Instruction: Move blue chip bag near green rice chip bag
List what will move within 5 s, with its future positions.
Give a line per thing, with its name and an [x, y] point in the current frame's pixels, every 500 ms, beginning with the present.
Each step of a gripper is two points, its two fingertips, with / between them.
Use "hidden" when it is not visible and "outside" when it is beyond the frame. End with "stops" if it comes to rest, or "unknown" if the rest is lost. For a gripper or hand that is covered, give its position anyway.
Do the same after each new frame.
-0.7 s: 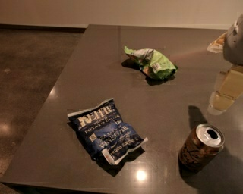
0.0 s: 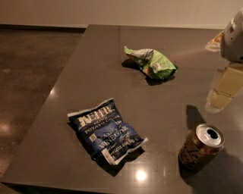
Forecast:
blue Kettle chip bag: [106, 131] [106, 131] [106, 131] [106, 131] [106, 131] [106, 131] [104, 128] [104, 122] [108, 113] [111, 92] [121, 71]
robot gripper: [212, 110]/[207, 48] [191, 119]/[192, 56] [165, 132]/[176, 67] [140, 148]/[154, 79] [124, 160]/[141, 92] [113, 171]/[131, 105] [108, 162]/[122, 118] [108, 143]/[118, 123] [113, 123]/[117, 113] [115, 101]/[120, 91] [124, 79]/[128, 70]

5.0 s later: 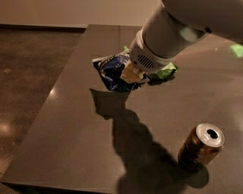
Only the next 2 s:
blue Kettle chip bag: [121, 71] [136, 65] [146, 65] [151, 69] [151, 79]
robot gripper: [124, 79]/[128, 70] [139, 72]/[143, 64] [149, 71]/[153, 63] [155, 74]/[161, 62] [157, 81]/[167, 56]

